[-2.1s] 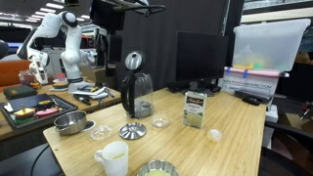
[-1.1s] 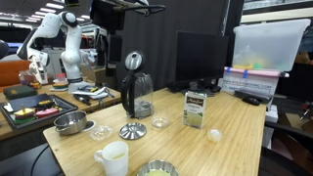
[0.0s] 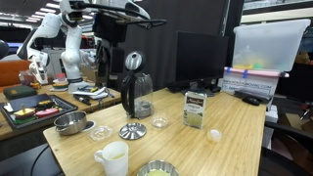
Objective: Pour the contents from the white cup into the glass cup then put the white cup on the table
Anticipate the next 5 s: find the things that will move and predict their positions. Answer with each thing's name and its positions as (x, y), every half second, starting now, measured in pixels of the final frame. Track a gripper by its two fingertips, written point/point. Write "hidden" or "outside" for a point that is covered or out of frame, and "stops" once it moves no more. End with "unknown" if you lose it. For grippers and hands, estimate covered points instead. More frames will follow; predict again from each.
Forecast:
white plastic cup: (114, 159) (114, 159) (114, 159) (114, 159) (114, 159) (114, 159) (117, 158) (122, 157) stops
gripper: (112, 87)/(102, 77) (107, 112)/(100, 99) (93, 130)/(90, 114) (88, 135)/(89, 117) (81, 151)/(86, 131) (81, 151)/(87, 131) (86, 163)/(93, 141) (105, 169)/(111, 147) (103, 171)/(110, 149) (107, 162)/(113, 141) (104, 164)/(110, 143)

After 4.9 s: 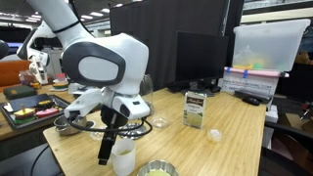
white plastic cup: (122, 157) (122, 157) (122, 157) (122, 157) (122, 157) (122, 157) (122, 155) (122, 154) (119, 153) (121, 138) (137, 112)
gripper: (103, 164)/(109, 142) (106, 164)/(109, 144) (108, 162)/(112, 143) (107, 163)/(112, 144) (105, 164)/(111, 145) (105, 162)/(110, 147) (106, 161)/(108, 155) (107, 159)/(108, 157) (101, 160)/(101, 159) (106, 144)/(105, 142) (126, 115)/(125, 114)

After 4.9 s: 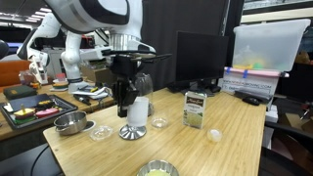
white plastic cup: (137, 112) (141, 109) (143, 106) (143, 102) (150, 97) (156, 94) (157, 91) (157, 92) (162, 93) stops
round hinged kettle lid: (134, 61) hidden hidden hidden hidden (134, 61) (134, 61) (135, 61) (135, 63) (137, 66) (137, 68)
gripper: (124, 117)/(122, 116) (133, 111)/(131, 110) (133, 111)/(131, 110) (136, 102)/(134, 101) (145, 104)/(143, 104) (156, 92)/(154, 92) (157, 92)/(154, 92) (156, 92)/(154, 92) (162, 91)/(160, 91) (164, 89)/(161, 89) (164, 86)/(162, 87)

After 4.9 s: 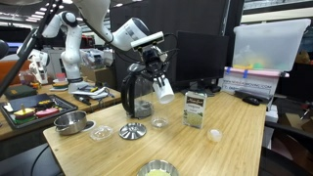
white plastic cup: (163, 91) (164, 96) (167, 92) (171, 89) (172, 87) (171, 85) (170, 83) (170, 82) (170, 80) stops
round hinged kettle lid: (137, 68) (137, 69) (137, 70) (138, 72) stops
gripper: (164, 85)/(162, 86) (164, 90)/(162, 90) (167, 84)/(166, 85) (171, 81)/(169, 82) (173, 78)/(171, 79) (170, 76)/(168, 77) (168, 73)/(166, 74) (168, 71)/(166, 73) (169, 69)/(167, 70) stops

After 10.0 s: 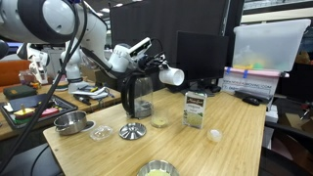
white plastic cup: (172, 76) (169, 82) (165, 90) (158, 99) (161, 100) (165, 102) (164, 112) (156, 125) (151, 127) (148, 132) (147, 134)
gripper: (169, 65)/(168, 67) (168, 71)/(167, 72) (165, 81)/(163, 82) (156, 93)/(154, 94) (152, 102)/(150, 102) (161, 101)/(159, 100) (160, 111)/(158, 110) (145, 131)/(144, 131) (141, 127)/(140, 127) (137, 138)/(135, 136) (140, 138)/(135, 134)

